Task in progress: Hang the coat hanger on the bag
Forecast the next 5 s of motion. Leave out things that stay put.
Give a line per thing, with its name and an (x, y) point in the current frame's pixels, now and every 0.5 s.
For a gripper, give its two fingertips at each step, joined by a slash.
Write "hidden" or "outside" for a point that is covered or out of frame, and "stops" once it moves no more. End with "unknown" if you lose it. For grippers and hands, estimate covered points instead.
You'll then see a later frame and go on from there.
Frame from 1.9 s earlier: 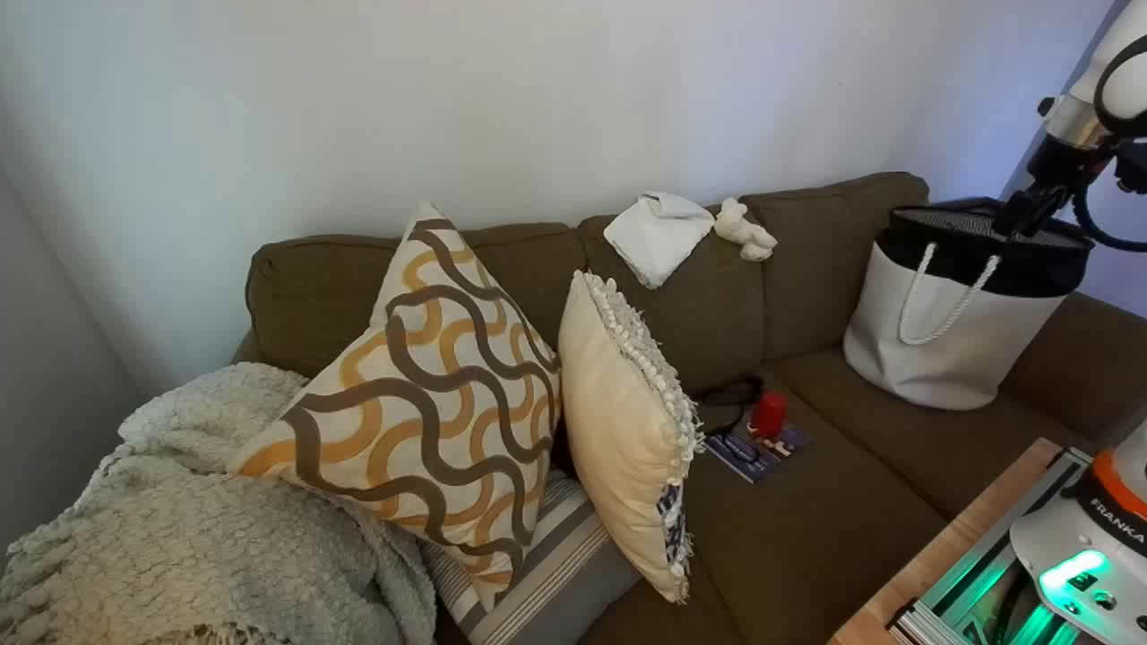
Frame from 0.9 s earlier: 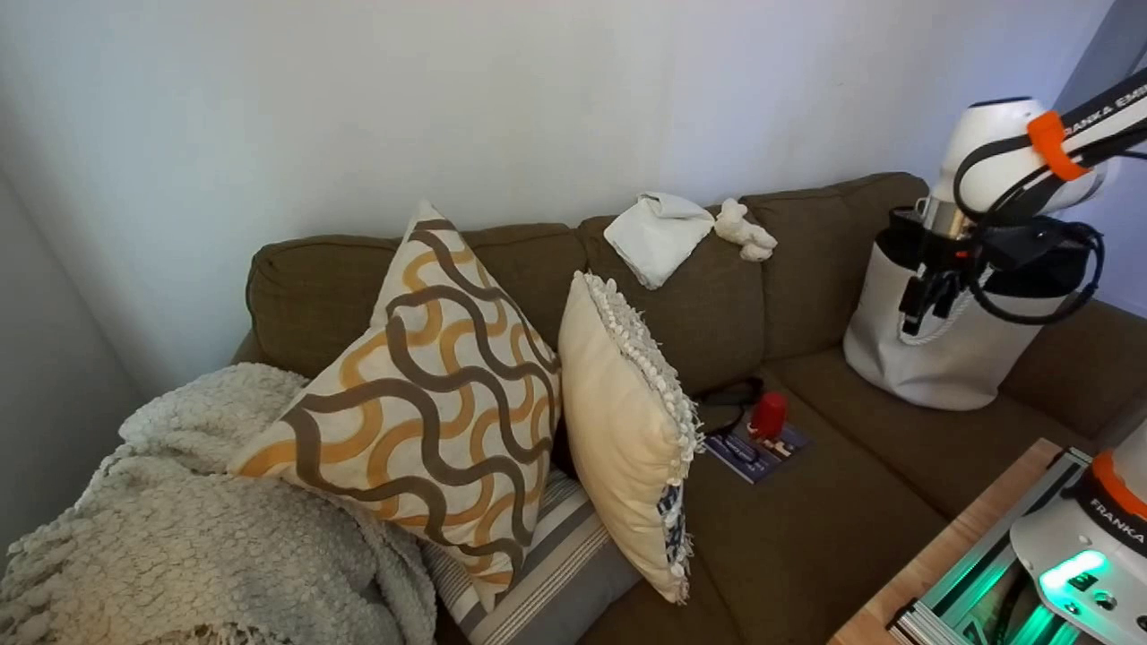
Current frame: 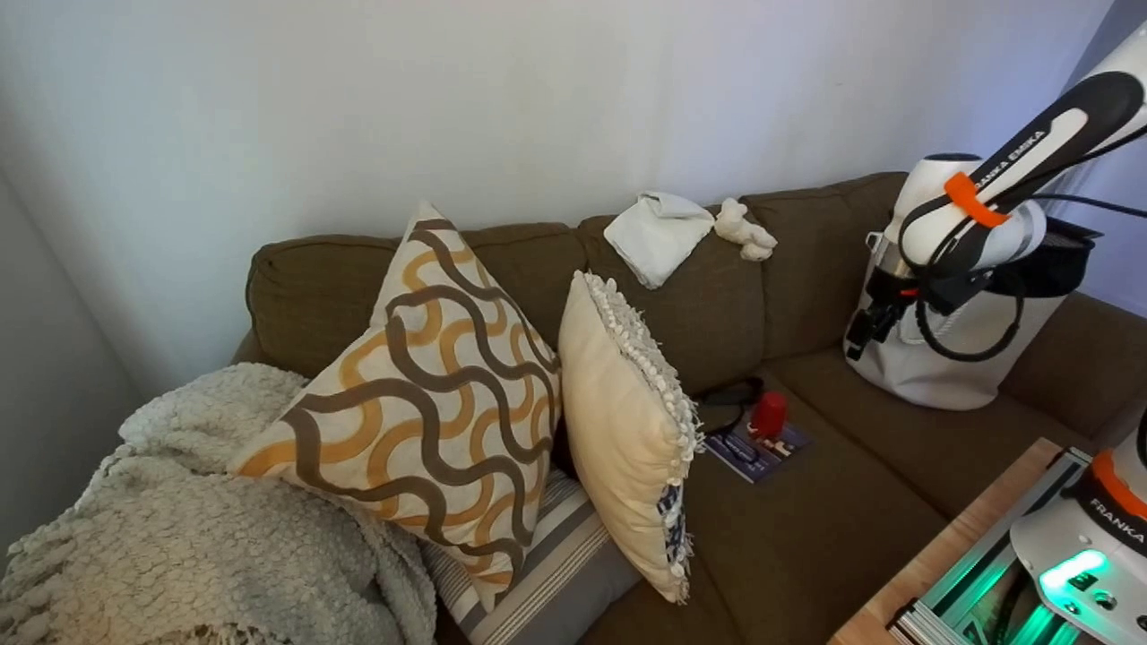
black coat hanger: (695, 405) (695, 405) (695, 405) (695, 405) (695, 405) (695, 405) (695, 405) (695, 405) (699, 399) (709, 383) (755, 341)
gripper: (877, 340)/(855, 357) (807, 408)/(791, 427) (774, 431)/(756, 448) (754, 425)/(734, 441) (735, 432)/(712, 443) (743, 434)/(716, 442) (742, 444)/(725, 447) (739, 444)/(720, 448) (724, 446)/(720, 447) (729, 430)/(726, 431) (757, 395)/(755, 397)

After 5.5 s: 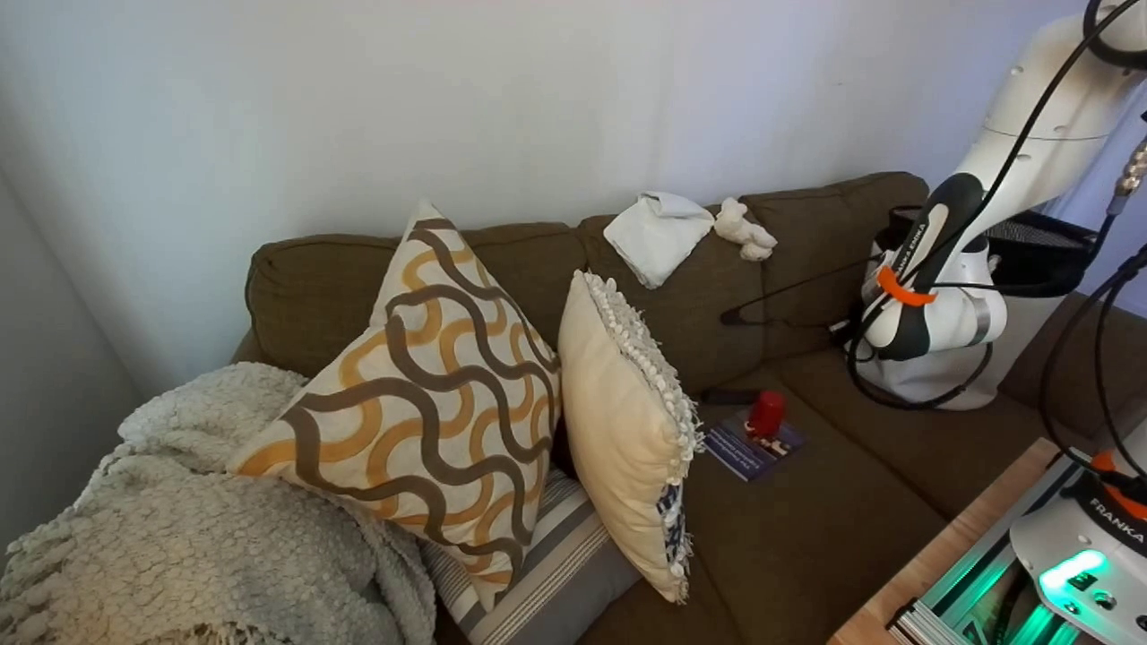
black coat hanger: (806, 296) (809, 292) (823, 322) (817, 346) (815, 371) (827, 377) (832, 366) (883, 340) (935, 315) (954, 303) (951, 300)
gripper: (835, 344)/(831, 345) (839, 335)/(835, 337) (874, 358)/(871, 360) (861, 370)/(859, 373) (872, 375)/(872, 378) (885, 356)/(887, 358) (880, 331)/(883, 333) (951, 276)/(956, 277) (969, 239)/(974, 239) (997, 256)/(1002, 256) (1005, 239)/(1010, 240)

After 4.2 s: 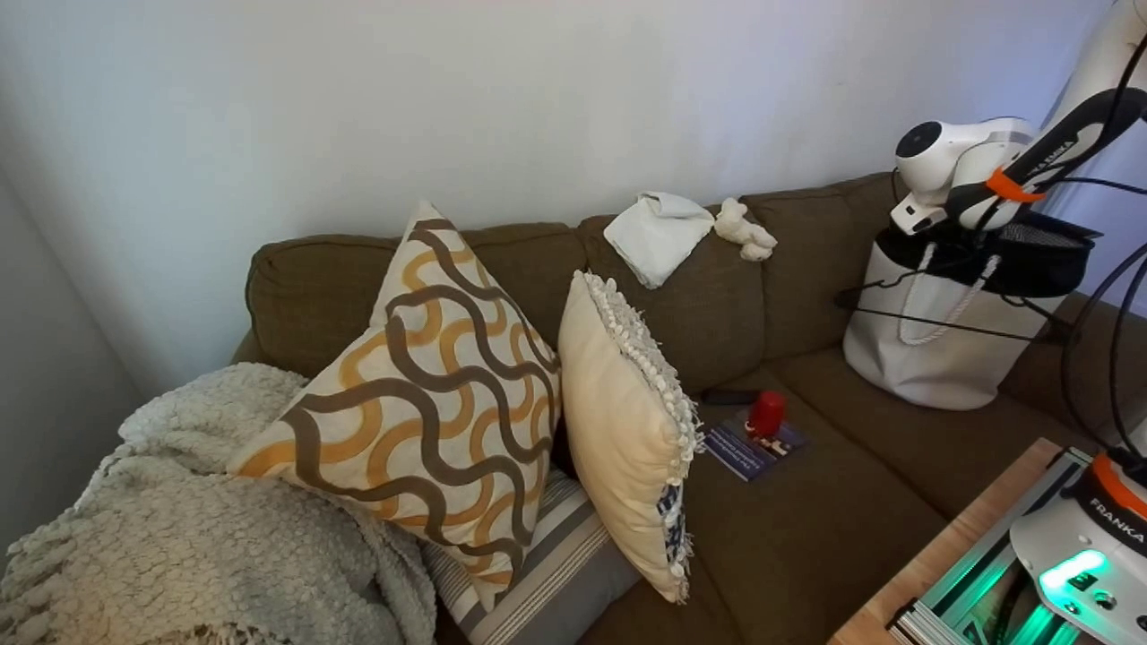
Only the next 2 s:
gripper: (971, 249)/(976, 249) (1006, 245)/(1011, 246) (995, 245)/(999, 246) (987, 248)/(990, 249) (980, 259)/(984, 260)

